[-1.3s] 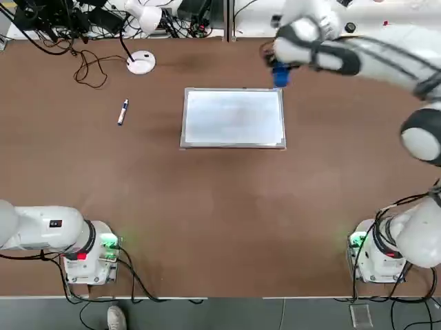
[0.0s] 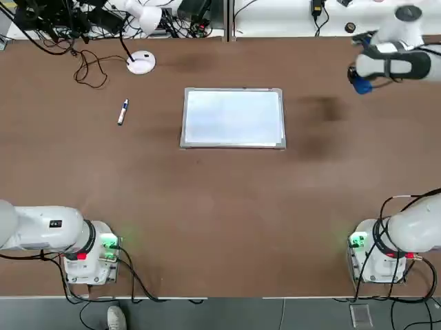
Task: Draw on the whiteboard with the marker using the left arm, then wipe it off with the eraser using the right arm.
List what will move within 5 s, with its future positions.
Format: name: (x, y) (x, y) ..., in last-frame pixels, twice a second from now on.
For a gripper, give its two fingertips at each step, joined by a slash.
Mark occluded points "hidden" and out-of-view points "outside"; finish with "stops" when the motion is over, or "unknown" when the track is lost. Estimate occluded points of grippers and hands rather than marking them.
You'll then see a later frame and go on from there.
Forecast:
blue eraser: (360, 81) (360, 90) (359, 99) (358, 107) stops
right gripper: (351, 80)/(369, 78) (351, 88)/(368, 88) (351, 97)/(367, 98) (351, 106)/(366, 107) (350, 106)/(365, 107) (348, 105)/(367, 107) (347, 104)/(369, 107) (346, 100)/(370, 103) (349, 85)/(374, 87) (354, 70)/(381, 70) (371, 54)/(398, 54)

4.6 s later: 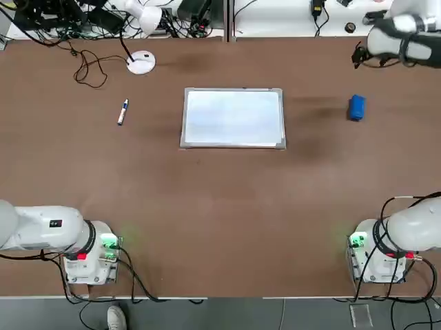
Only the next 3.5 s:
right gripper: (356, 67)/(382, 67) (374, 50)/(402, 51) (393, 33)/(423, 35) (399, 24)/(429, 27) (401, 18)/(433, 22) (403, 11)/(436, 16) (399, 13)/(432, 18) (396, 16)/(429, 20)

